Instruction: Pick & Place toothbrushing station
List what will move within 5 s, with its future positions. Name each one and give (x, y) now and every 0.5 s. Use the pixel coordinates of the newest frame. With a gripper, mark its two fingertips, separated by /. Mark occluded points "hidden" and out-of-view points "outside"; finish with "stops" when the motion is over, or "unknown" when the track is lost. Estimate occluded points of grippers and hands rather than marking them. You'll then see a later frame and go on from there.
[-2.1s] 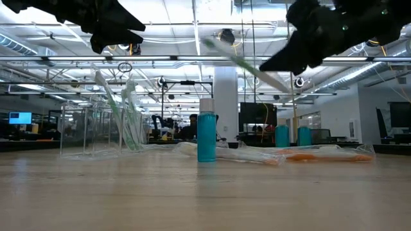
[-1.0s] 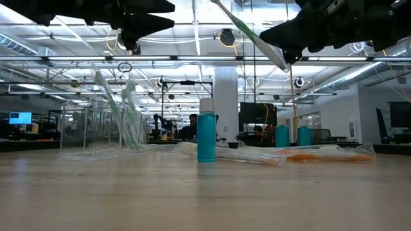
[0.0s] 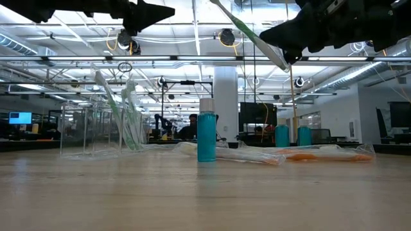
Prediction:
robot's left gripper: (176, 11)/outside (202, 6)/outside (211, 1)/outside (213, 4)/outside (213, 3)/outside (214, 0)/outside outside outside outside outside outside

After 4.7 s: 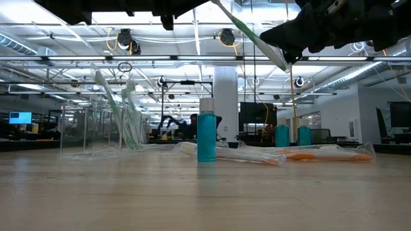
green wrapped toothbrush: (249, 33) (249, 31) (245, 36) (212, 48) (160, 58) (134, 70) (128, 85) (128, 98) (131, 107) stops
robot's left gripper: outside outside outside (185, 6)/(185, 5) (134, 17)/(134, 17) (122, 34)/(122, 34) (117, 41)/(118, 40) (124, 59)/(125, 58) (128, 69)/(129, 68) (129, 72)/(131, 71) (126, 73)/(133, 69)
robot's right gripper: (262, 39)/(262, 39) (263, 38)/(261, 41) (276, 18)/(266, 36) (284, 24)/(274, 43) (284, 24)/(274, 43) (285, 30)/(274, 47) stops

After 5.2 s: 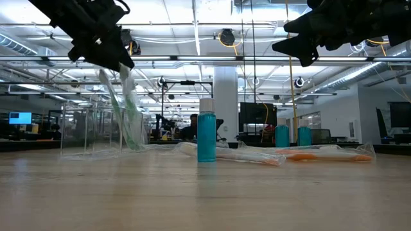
orange wrapped toothbrush with yellow bristles: (310, 153) (310, 153) (310, 153) (310, 153) (310, 153) (310, 153) (310, 153) (313, 153) (322, 153) (328, 153) (328, 153)
orange wrapped toothbrush: (292, 151) (292, 151) (292, 151) (292, 151) (292, 151) (292, 151) (293, 151) (300, 151) (307, 151) stops
robot's left gripper: (126, 71)/(135, 66) (134, 47)/(142, 42) (150, 15)/(152, 2) (133, 7)/outside (128, 6)/outside (132, 26)/(132, 13) (133, 28)/(133, 15) stops
robot's right gripper: (285, 30)/(274, 47) (285, 30)/(275, 48) (286, 34)/(276, 53) (295, 85)/(291, 93) (297, 128)/(300, 129) (288, 136)/(295, 135) (274, 150)/(281, 149) (282, 138)/(279, 148) (326, 136)/(324, 154) (322, 134)/(325, 142) (327, 119)/(319, 128)

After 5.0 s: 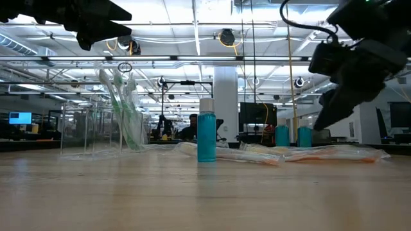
orange wrapped toothbrush with yellow bristles: (328, 153) (328, 153) (328, 153) (327, 153) (303, 123) (270, 58) (266, 21) stops
robot's left gripper: (132, 30)/(132, 17) (132, 31)/(132, 17) (132, 32)/(132, 19) (132, 32)/(132, 19) (132, 32)/(132, 19) (137, 27)/(137, 13) (165, 15)/(164, 0) outside outside outside outside
robot's right gripper: (327, 119)/(319, 128) (361, 146)/(352, 145) (372, 157)/(364, 153) (370, 162)/(367, 160) (352, 152)/(351, 152) (286, 64)/(285, 64) (280, 54)/(279, 55) (276, 47)/(275, 48) stops

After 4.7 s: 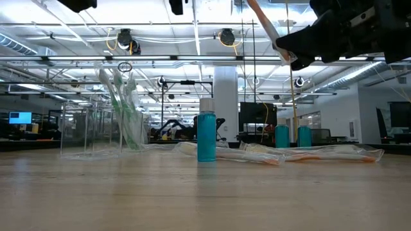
orange wrapped toothbrush with yellow bristles: (265, 21) (265, 21) (265, 21) (266, 20) (241, 17) (197, 15) (153, 12) (113, 41) (93, 62) (91, 83) (92, 96)
robot's left gripper: outside outside outside outside outside outside outside outside (96, 10)/(95, 8) (98, 32)/(99, 30) (104, 48)/(104, 46)
robot's right gripper: (276, 46)/(275, 47) (276, 45)/(275, 46) (276, 45)/(275, 46) (276, 45)/(275, 46) (278, 43)/(273, 48) (293, 22)/(277, 38) (311, 20)/(294, 37) (311, 21)/(294, 37) (311, 21)/(294, 38) (307, 25)/(292, 41) (307, 26)/(292, 41)

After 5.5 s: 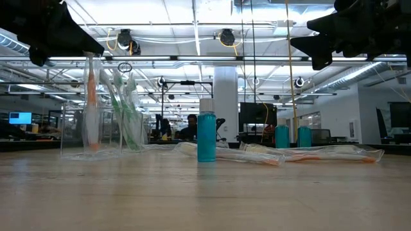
orange wrapped toothbrush: (318, 155) (318, 155) (318, 155) (318, 155) (318, 155) (318, 155) (316, 155) (314, 155) (303, 136) (286, 104) (275, 85)
robot's left gripper: (104, 53)/(106, 50) (106, 50)/(111, 39) (105, 30)/(108, 17) (109, 22)/(111, 6) (114, 17)/(118, 1) (122, 27)/(126, 12) stops
robot's right gripper: (307, 26)/(292, 41) (307, 27)/(292, 43) (307, 28)/(292, 44) (306, 31)/(293, 49) (308, 121)/(308, 123) (323, 121)/(313, 127) (349, 160)/(333, 158) (346, 166)/(339, 164) (344, 163)/(341, 163) (334, 145)/(332, 145) (282, 63)/(281, 64)

